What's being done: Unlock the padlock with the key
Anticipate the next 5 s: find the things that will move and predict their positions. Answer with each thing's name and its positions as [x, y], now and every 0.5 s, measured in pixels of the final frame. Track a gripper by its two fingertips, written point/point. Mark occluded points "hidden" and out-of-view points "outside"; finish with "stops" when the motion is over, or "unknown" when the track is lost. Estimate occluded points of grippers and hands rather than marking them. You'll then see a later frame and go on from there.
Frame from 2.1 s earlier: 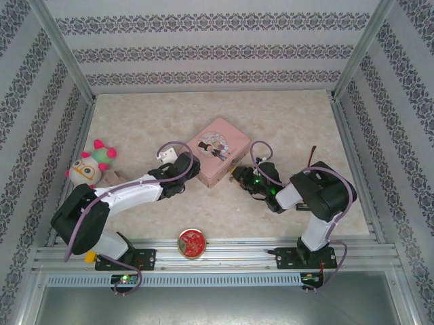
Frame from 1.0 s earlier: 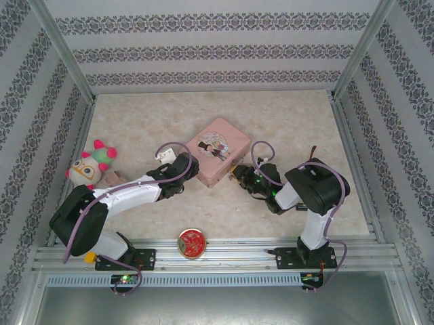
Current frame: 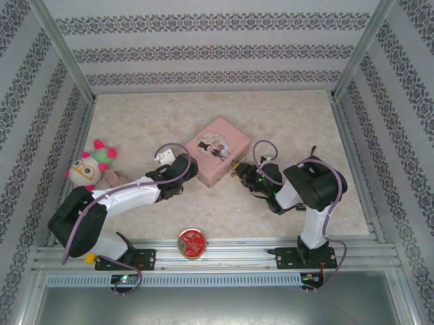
brass padlock with key: [237, 165] [243, 163] [251, 161] [269, 152] [277, 157] [277, 164] [273, 166] [270, 168] stops
robot's left gripper: [173, 174]/[189, 164] [171, 177]/[187, 168] [167, 175]/[186, 165] [162, 175]/[182, 162] [160, 172]/[180, 160] [159, 174]/[179, 161] [159, 174]/[180, 162] [159, 175]/[180, 163] [160, 176]/[181, 163] [172, 175]/[192, 164] [182, 173]/[202, 163]
robot's right gripper: [235, 167]/[237, 169] [241, 166]/[242, 169] [247, 163]/[249, 165] [264, 155]/[268, 156] [273, 162]/[278, 163] [278, 165]/[283, 165] [272, 169]/[276, 169] [264, 171]/[274, 171] [263, 163]/[275, 163] [248, 145]/[269, 145] [239, 134]/[257, 135]

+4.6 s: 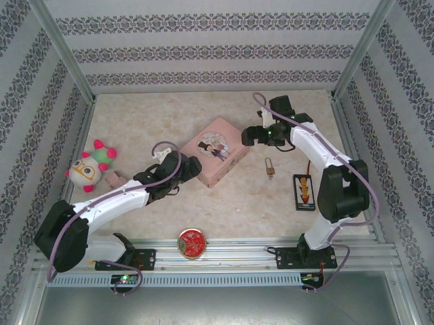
robot's left gripper: [175, 175]/[195, 164] [182, 174]/[203, 164] [185, 171]/[200, 164] [183, 166]/[197, 160] [186, 159]/[199, 154] [185, 153]/[198, 148] [183, 152]/[196, 146] [172, 148]/[191, 139] [127, 157]/[151, 146] [108, 166]/[134, 158] [108, 165]/[133, 158]
robot's right gripper: [245, 141]/[266, 141] [239, 134]/[254, 136] [238, 138]/[249, 139] [240, 152]/[249, 152] [244, 165]/[253, 167] [241, 167]/[250, 169] [239, 167]/[248, 169] [239, 163]/[253, 165] [261, 150]/[285, 153] [283, 148]/[308, 152] [291, 145]/[317, 150]

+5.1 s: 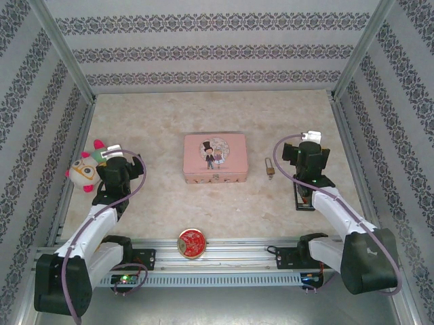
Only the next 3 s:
robot's left gripper: [108, 163]/[133, 157] [116, 156]/[141, 153] [125, 154]/[149, 154] [133, 157]/[155, 159] [131, 148]/[153, 149] stops
robot's right gripper: [292, 144]/[318, 148] [290, 144]/[315, 148] [288, 142]/[313, 146] [288, 142]/[313, 145] [286, 148]/[310, 150] [282, 146]/[305, 147] [275, 147]/[297, 145]

